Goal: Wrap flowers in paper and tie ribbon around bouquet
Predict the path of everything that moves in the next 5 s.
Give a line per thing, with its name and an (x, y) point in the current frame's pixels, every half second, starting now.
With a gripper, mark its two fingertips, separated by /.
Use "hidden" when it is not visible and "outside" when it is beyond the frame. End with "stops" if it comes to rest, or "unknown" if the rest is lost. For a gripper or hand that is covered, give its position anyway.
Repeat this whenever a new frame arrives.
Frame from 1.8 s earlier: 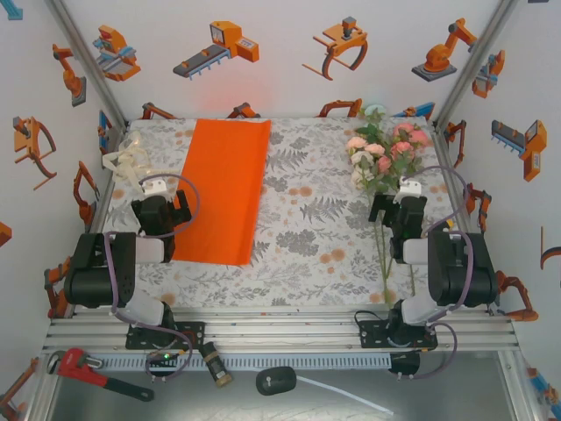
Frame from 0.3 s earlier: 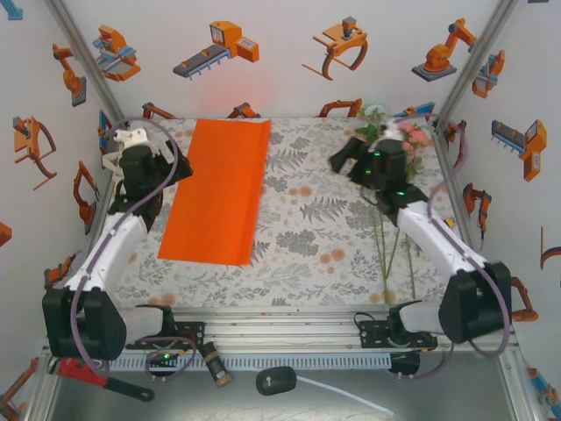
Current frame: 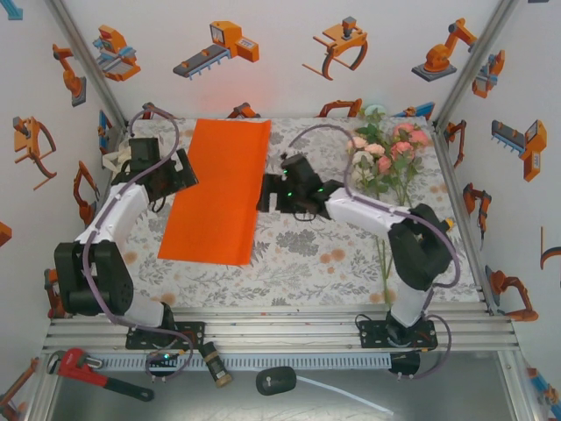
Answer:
orange wrapping paper: (218, 191) (218, 191) (218, 191) (219, 189) (221, 188) (227, 187) (231, 186) (232, 187) stops
robot's left gripper: (162, 178)/(190, 168) (163, 214)/(190, 199) (154, 233)/(176, 210) (153, 240)/(173, 216) (150, 242)/(170, 217) (158, 246)/(174, 227) (164, 243)/(178, 227) (164, 238)/(173, 228) (173, 228)/(173, 228) (181, 216)/(181, 216) (170, 216)/(179, 206)
robot's right gripper: (263, 194)/(285, 196) (240, 235)/(256, 226) (222, 255)/(226, 233) (229, 262)/(230, 247) (229, 253)/(230, 251) (244, 244)/(244, 244) (242, 243)/(242, 243) (242, 244)/(242, 244) (239, 247)/(245, 235) (195, 226)/(206, 215) (201, 220)/(201, 220)

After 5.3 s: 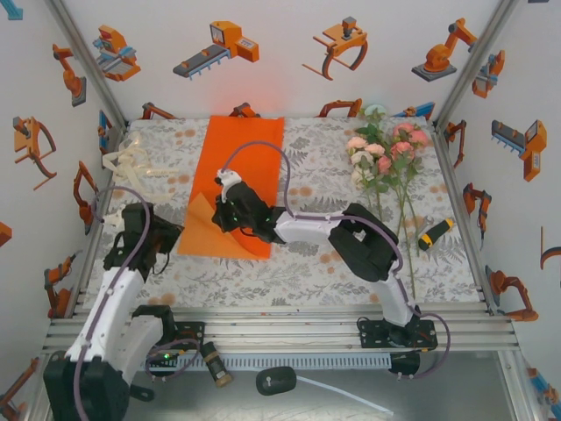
orange wrapping paper: (236, 189) (244, 194) (253, 200) (262, 206) (264, 207) (270, 211) (272, 213) (272, 212) stops
robot's left gripper: (163, 228)/(167, 220) (182, 237)/(183, 235) (168, 235)/(169, 233) (160, 232)/(164, 224) (184, 233)/(189, 227) (177, 218)/(181, 213) (177, 198)/(183, 192) (215, 207)/(222, 202) (205, 197)/(211, 191) (205, 200)/(215, 190) (203, 196)/(218, 189)
robot's right gripper: (213, 207)/(213, 207) (226, 199)/(226, 199) (301, 217)/(301, 217) (325, 228)/(344, 235) (316, 188)/(317, 188) (323, 206)/(323, 206) (331, 220)/(333, 221) (331, 194)/(335, 196) (337, 202)/(341, 204) (336, 185)/(343, 188) (369, 181)/(383, 186)

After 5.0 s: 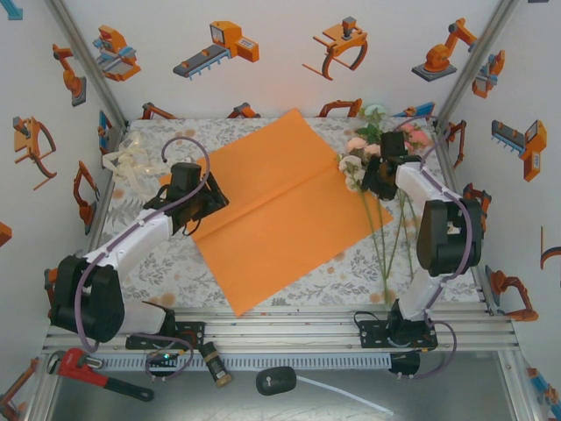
cream white flower: (366, 212) (363, 212) (354, 191) (313, 177) (272, 162) (258, 163) (261, 171) stops
peach flower: (375, 198) (375, 198) (375, 198) (375, 198) (375, 198) (375, 198) (375, 198) (373, 193) (367, 177) (361, 161) (331, 160)
robot's left gripper: (203, 196)/(219, 189) (205, 216)/(221, 210) (218, 227)/(233, 221) (205, 211)/(223, 203) (192, 214)/(215, 204) (194, 218)/(217, 208) (211, 213)/(232, 204) (226, 210)/(249, 204) (225, 208)/(248, 203) (221, 209)/(246, 203) (218, 206)/(243, 200)
robot's right gripper: (369, 180)/(383, 185) (364, 200)/(368, 201) (354, 179)/(354, 179) (302, 112)/(302, 112) (259, 144)/(259, 144) (257, 144)/(265, 146) (309, 126)/(320, 128) (378, 192)/(389, 195) (380, 193)/(381, 193) (375, 168)/(375, 168) (302, 131)/(302, 131)

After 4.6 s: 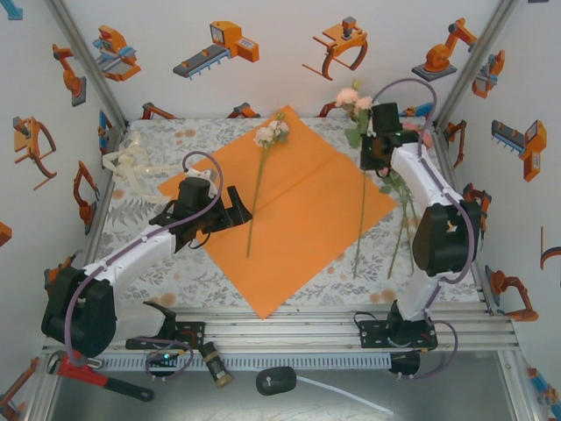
peach flower: (359, 158) (321, 161) (282, 164) (269, 165) stops
pink flower with bud: (402, 198) (402, 198) (402, 198) (402, 198) (402, 198) (402, 198) (398, 198) (392, 190) (387, 180) (345, 164) (300, 149)
robot's left gripper: (220, 209)/(246, 203) (216, 205)/(242, 199) (215, 206)/(241, 199) (220, 207)/(245, 201) (239, 201)/(260, 201) stops
robot's right gripper: (366, 156)/(366, 156) (291, 137)/(291, 137) (272, 157)/(279, 157) (323, 127)/(338, 127) (395, 183)/(411, 187) (403, 188)/(414, 191) (402, 190)/(408, 192) (402, 189)/(402, 189) (404, 167)/(404, 167) (360, 147)/(360, 147) (299, 146)/(299, 146)

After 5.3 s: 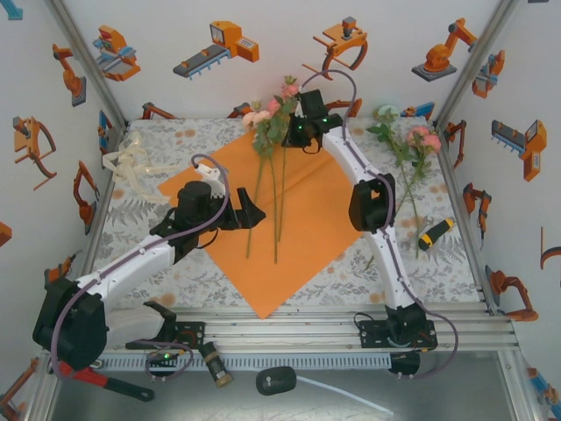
pink flower with bud: (283, 145) (280, 158) (286, 162) stops
pink double-bloom flower: (407, 185) (407, 185) (407, 185) (407, 185) (406, 184) (406, 183) (391, 149) (353, 145) (310, 151) (275, 155) (275, 155)
robot's left gripper: (236, 201)/(260, 201) (235, 200)/(259, 200) (241, 200)/(264, 202) (264, 203)/(283, 217) (264, 202)/(284, 216) (262, 200)/(283, 214) (242, 197)/(269, 204) (230, 195)/(258, 199) (220, 197)/(249, 199) (221, 199)/(249, 201) (242, 196)/(265, 206)
robot's right gripper: (287, 134)/(287, 134) (279, 142)/(287, 143) (310, 115)/(321, 116) (419, 158)/(431, 163) (406, 184)/(415, 188) (408, 187)/(409, 188) (404, 157)/(404, 157) (322, 128)/(322, 128) (276, 151)/(276, 151) (282, 146)/(292, 147) (380, 130)/(397, 133)

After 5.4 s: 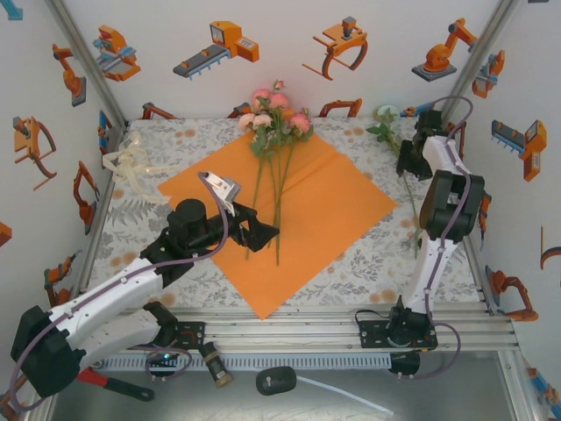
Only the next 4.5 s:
pale blue flower: (400, 166) (397, 166) (390, 153) (308, 134) (292, 144) (286, 152) (293, 158) (296, 163) (304, 168) (304, 168)
robot's left gripper: (255, 200)/(275, 217) (261, 204)/(279, 223) (250, 200)/(273, 216) (231, 195)/(259, 206) (200, 202)/(232, 202) (204, 203)/(235, 203) (207, 202)/(237, 202) (205, 205)/(235, 203) (190, 224)/(218, 211) (194, 257)/(214, 240)
robot's right gripper: (405, 165)/(420, 168) (398, 167)/(404, 168) (393, 154)/(393, 154) (308, 138)/(308, 138) (271, 158)/(271, 158) (316, 136)/(316, 136) (306, 160)/(306, 160) (299, 145)/(310, 148) (322, 166)/(334, 171) (314, 240)/(328, 245)

